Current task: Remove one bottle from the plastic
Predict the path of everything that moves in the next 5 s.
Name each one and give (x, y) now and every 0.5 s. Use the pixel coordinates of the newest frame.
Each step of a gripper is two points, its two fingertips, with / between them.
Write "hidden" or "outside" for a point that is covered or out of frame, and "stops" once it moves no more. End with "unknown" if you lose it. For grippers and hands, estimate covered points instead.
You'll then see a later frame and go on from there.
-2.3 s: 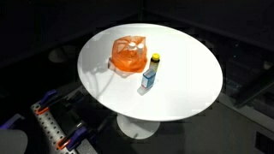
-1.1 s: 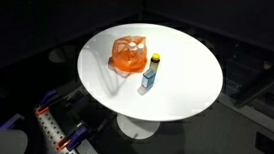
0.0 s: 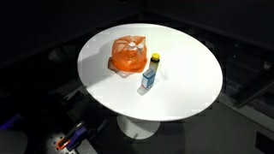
white cylindrical bottle with blue logo: (140, 55) (140, 55) (140, 55) (140, 55) (140, 55) (140, 55) (140, 55) (140, 54) (140, 54) (140, 52) (144, 39)
gripper: (123, 3)/outside (123, 5)/outside (129, 14)/(115, 7) (145, 28)/(128, 22) (150, 36)/(133, 30) (147, 43)/(133, 37) (145, 49)/(132, 42) (143, 51)/(130, 44) (139, 51)/(133, 47) (141, 49)/(137, 46) (143, 33)/(138, 30)

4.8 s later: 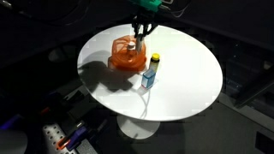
white cylindrical bottle with blue logo: (139, 44) (150, 31) (159, 34) (166, 44) (173, 55) (169, 61) (167, 65) stops
gripper: (141, 41)/(136, 38) (151, 23)/(145, 20) (169, 25)/(163, 21) (179, 40)/(173, 35) (175, 51)/(171, 46) (172, 58)/(168, 54) (169, 61)/(165, 57) (168, 61)/(165, 57) (168, 61)/(166, 57) (172, 61)/(166, 52) (170, 52)/(161, 42)

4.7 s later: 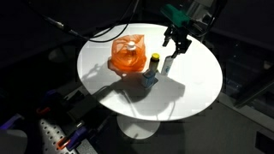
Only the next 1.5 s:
gripper: (172, 58)/(164, 48) (169, 43)/(158, 35) (161, 28)/(149, 23) (150, 18)/(136, 14)

